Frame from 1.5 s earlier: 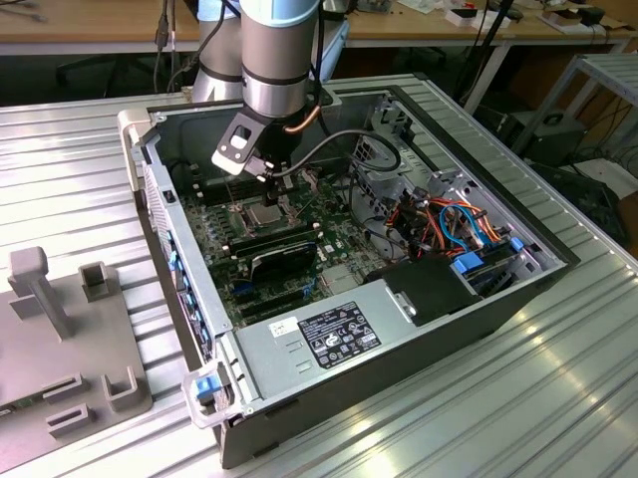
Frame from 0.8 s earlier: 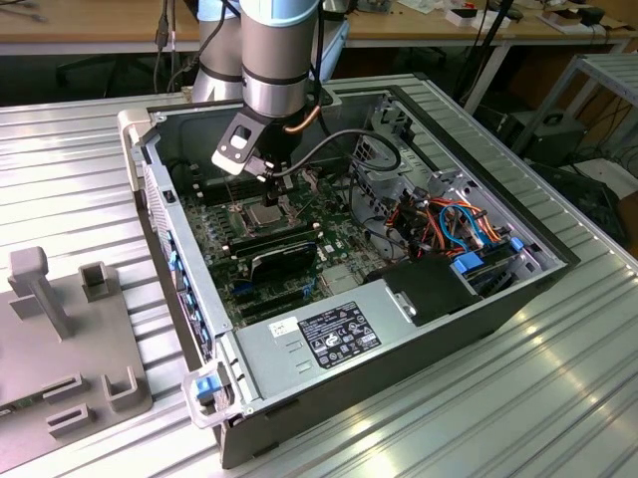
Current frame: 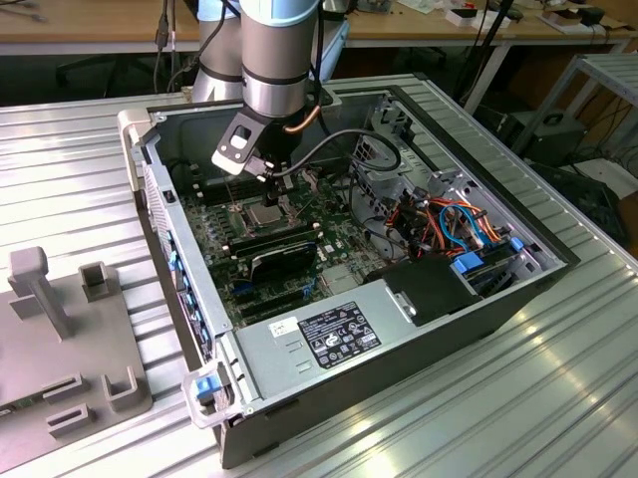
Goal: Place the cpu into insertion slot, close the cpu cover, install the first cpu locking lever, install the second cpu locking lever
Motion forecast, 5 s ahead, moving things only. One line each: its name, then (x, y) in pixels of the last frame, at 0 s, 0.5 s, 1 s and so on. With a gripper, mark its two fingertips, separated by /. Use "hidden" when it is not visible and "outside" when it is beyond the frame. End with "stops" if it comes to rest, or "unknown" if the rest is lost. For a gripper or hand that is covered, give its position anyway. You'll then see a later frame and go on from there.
gripper: (272, 202)/(271, 202) (271, 202)/(271, 202) (270, 202)/(270, 202) (271, 198)/(271, 198) (271, 195)/(271, 194) (271, 195)/(271, 194) (278, 193)/(278, 193) (283, 192)/(282, 192) (283, 189)/(283, 189) (287, 188)/(287, 188) (293, 186)/(292, 185)

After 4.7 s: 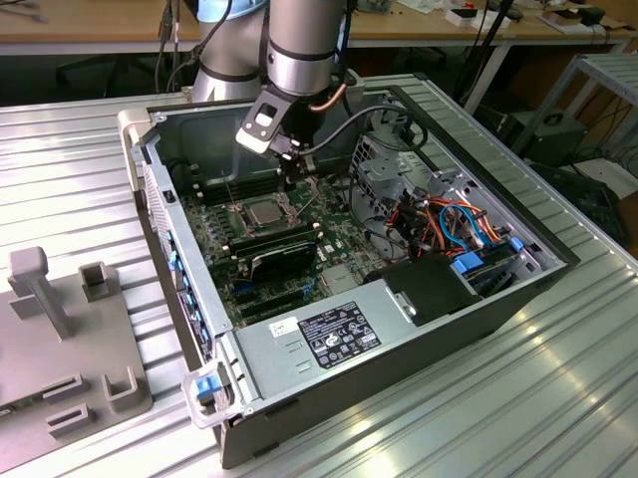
gripper: (290, 187)/(290, 187) (293, 184)/(293, 184) (293, 178)/(292, 177) (297, 175)/(297, 175) (307, 173)/(307, 173) (319, 171)/(319, 171) (325, 170)/(325, 170) (325, 175)/(325, 175) (318, 178)/(317, 178) stops

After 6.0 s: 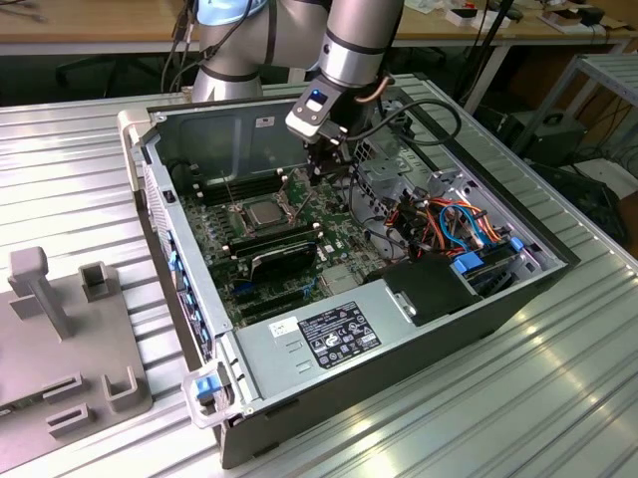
metal cpu socket cover: (296, 192) (295, 192) (293, 192) (292, 191) (291, 191) (290, 191) (289, 191) (285, 193) (279, 199) (272, 204) (266, 210)
gripper: (313, 179)/(313, 179) (312, 180)/(312, 179) (310, 180)/(310, 180) (308, 181)/(308, 180) (306, 181)/(306, 181) (304, 182)/(304, 181) (302, 182)/(302, 182) (300, 183)/(300, 182) stops

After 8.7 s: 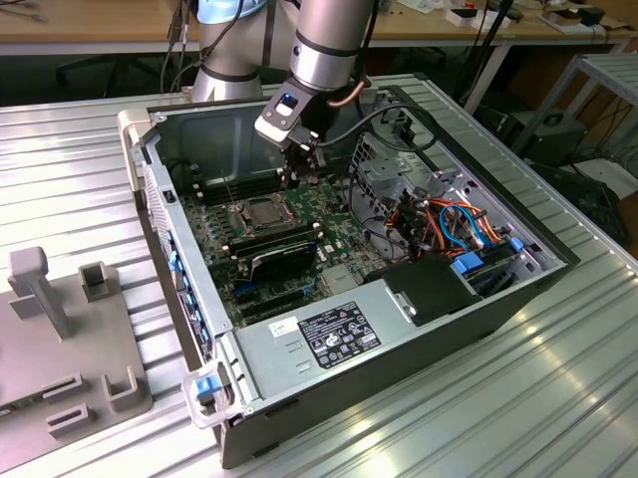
gripper: (292, 185)/(292, 184) (291, 185)/(291, 185) (291, 185)/(290, 185) (289, 185)/(289, 185) (289, 185)/(289, 185) (288, 185)/(288, 185) (282, 188)/(282, 187) (275, 192)/(275, 192) stops

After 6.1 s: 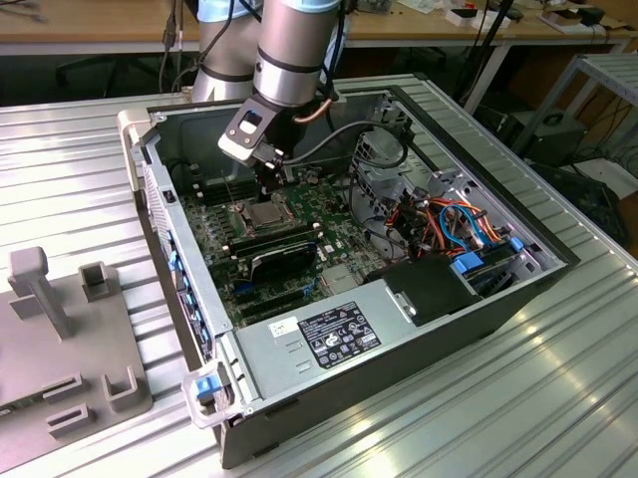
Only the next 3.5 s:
gripper: (264, 198)/(264, 198) (263, 199)/(263, 199) (263, 199)/(263, 199) (261, 200)/(261, 199) (259, 202)/(259, 201) (256, 206)/(256, 206) (253, 212)/(253, 212) (253, 212)/(253, 212)

